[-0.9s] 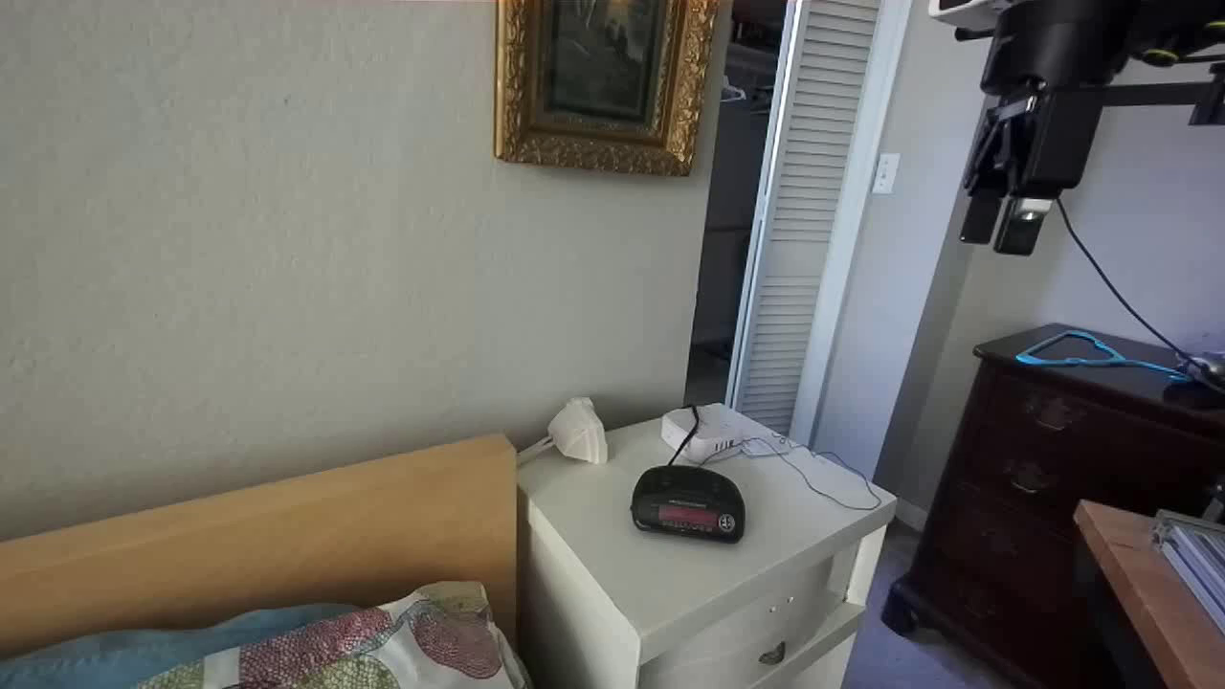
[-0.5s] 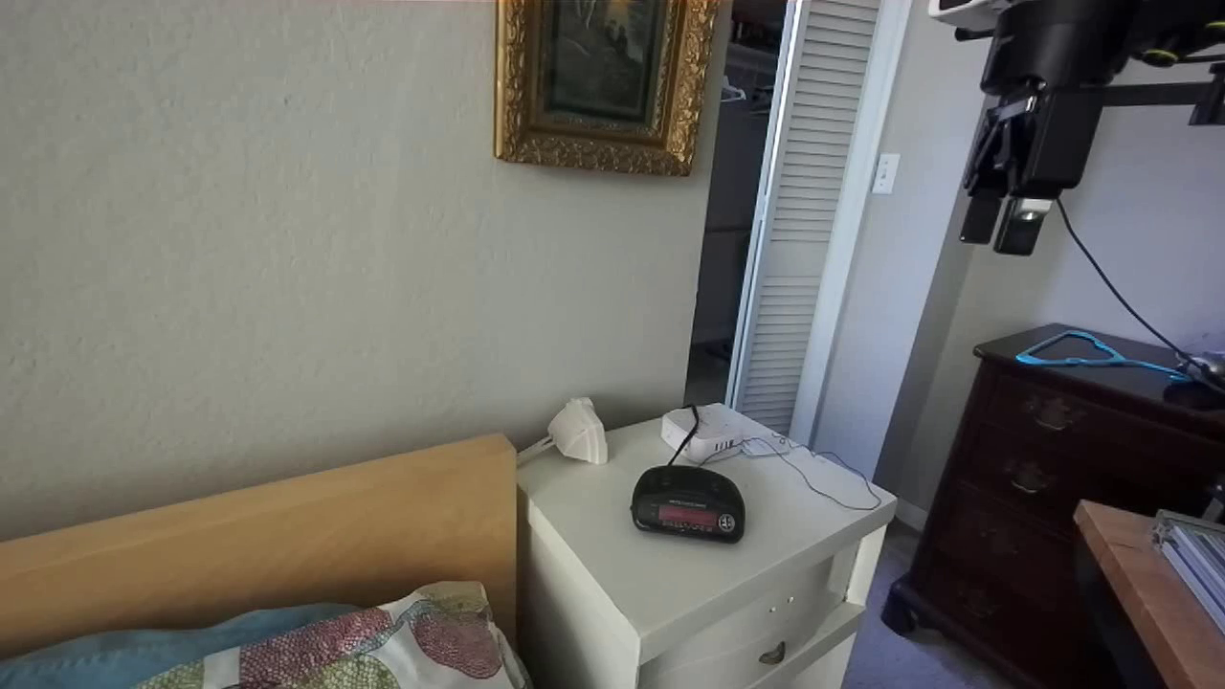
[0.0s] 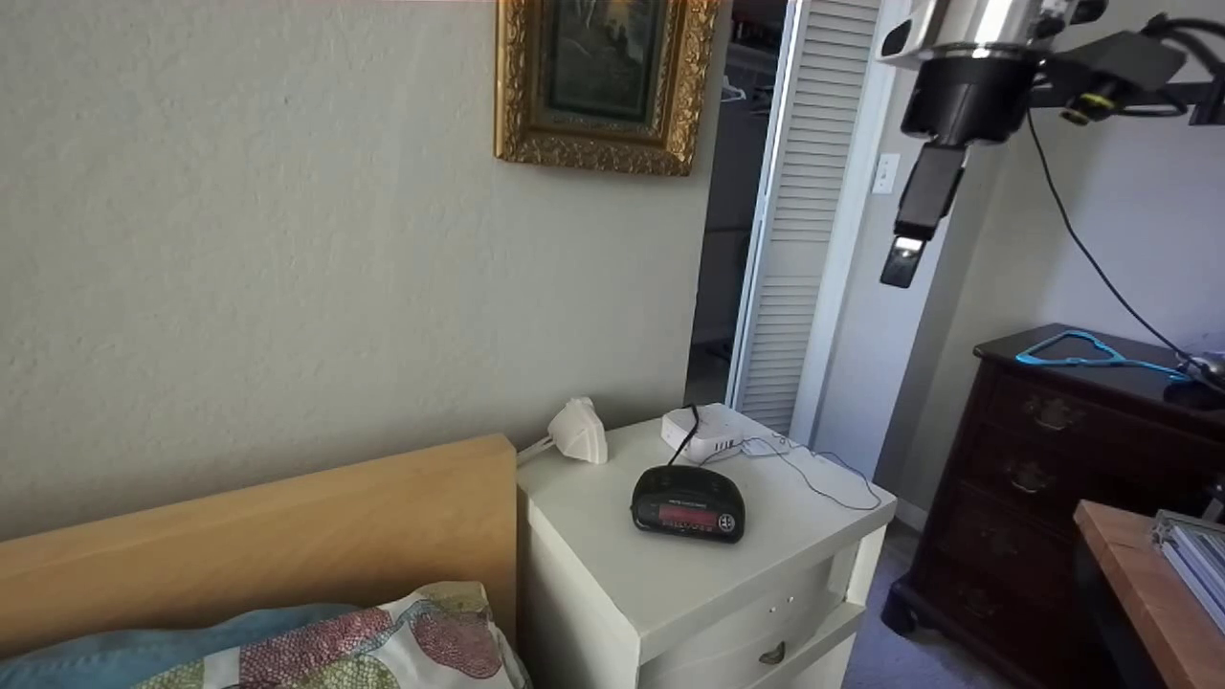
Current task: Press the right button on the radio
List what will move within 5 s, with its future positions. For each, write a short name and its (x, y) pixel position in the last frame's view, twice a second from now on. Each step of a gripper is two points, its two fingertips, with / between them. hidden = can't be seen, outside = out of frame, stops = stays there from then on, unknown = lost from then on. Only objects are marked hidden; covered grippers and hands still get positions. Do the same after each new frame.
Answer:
gripper: (901, 270)/(893, 283) (809, 353)/(783, 358) (764, 400)/(763, 401) (751, 424)/(751, 425) (749, 427)/(749, 428) (742, 445)/(742, 445) (730, 472)/(729, 472) (719, 485)/(719, 485) (719, 485)/(718, 486) (720, 486)/(720, 486) (712, 448)/(711, 448)

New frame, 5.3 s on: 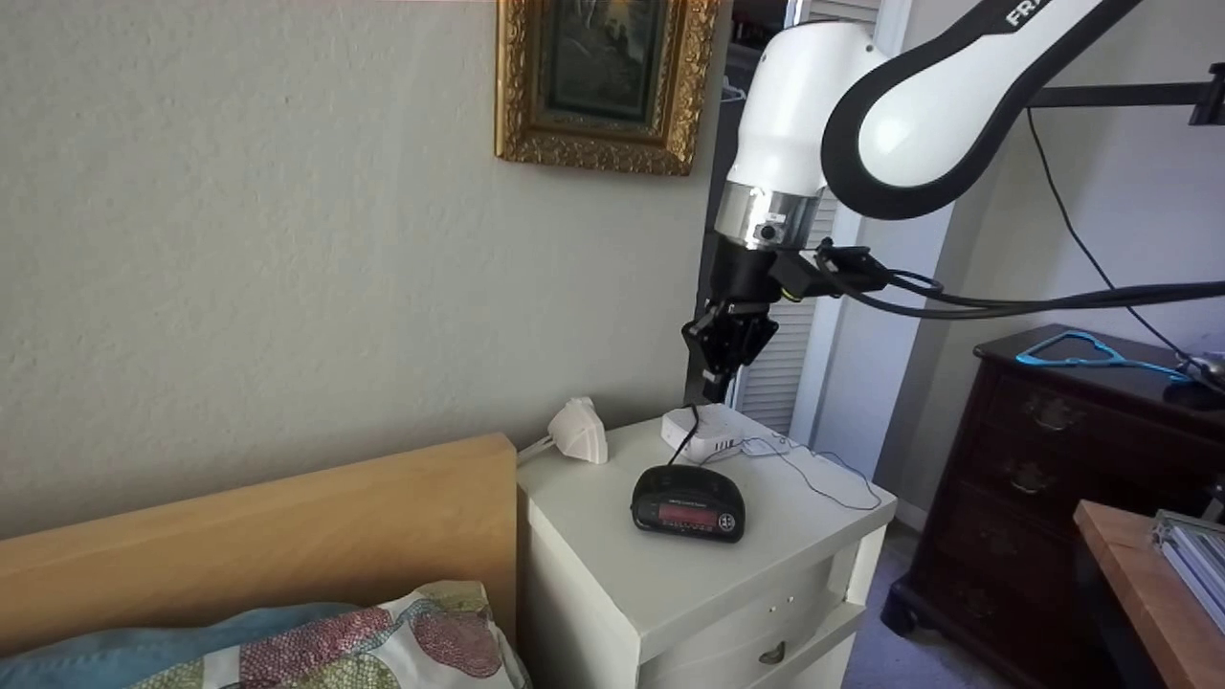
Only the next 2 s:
gripper: (712, 400)/(712, 400) (747, 366)/(746, 367) (760, 355)/(760, 355) (759, 352)/(750, 355) (765, 347)/(735, 355)

